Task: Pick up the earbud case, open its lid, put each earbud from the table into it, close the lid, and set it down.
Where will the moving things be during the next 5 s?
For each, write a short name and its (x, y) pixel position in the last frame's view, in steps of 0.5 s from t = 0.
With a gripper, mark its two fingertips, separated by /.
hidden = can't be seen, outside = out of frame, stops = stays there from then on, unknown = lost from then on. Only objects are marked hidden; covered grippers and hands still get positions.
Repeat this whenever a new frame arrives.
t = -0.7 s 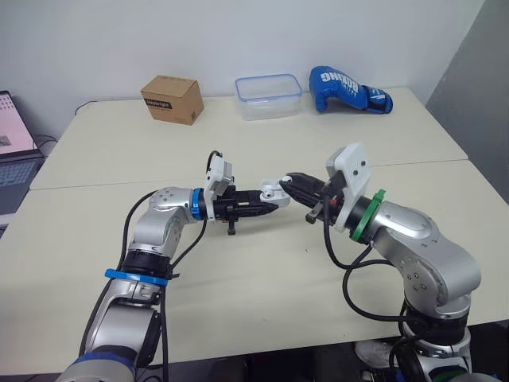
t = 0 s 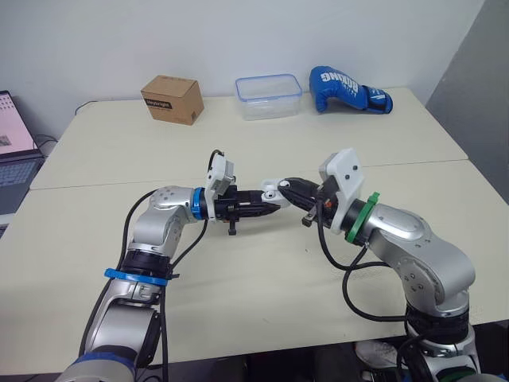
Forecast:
white earbud case: (276, 193) (276, 194) (276, 195) (277, 196) (276, 198) (274, 200) (271, 202) (268, 204) (272, 210) (270, 214) (266, 212)
white earbud: (284, 185) (284, 188) (284, 192) (284, 195) hidden hidden hidden hidden hidden hidden hidden
left gripper: (281, 207)/(278, 196) (280, 208)/(278, 197) (280, 209)/(278, 197) (280, 209)/(278, 198) (279, 211)/(277, 199) (278, 212)/(276, 201) (275, 212)/(273, 202) (272, 212)/(269, 203) (276, 216)/(272, 209) (276, 219)/(271, 214) (264, 220)/(255, 213)
right gripper: (278, 187)/(283, 180) (282, 188)/(288, 177) (287, 189)/(293, 173) (292, 189)/(298, 170) (280, 187)/(284, 176) (269, 185)/(270, 182) (287, 187)/(288, 184) (305, 188)/(307, 185) (318, 200)/(320, 198) (321, 208)/(323, 205) (319, 210)/(321, 208)

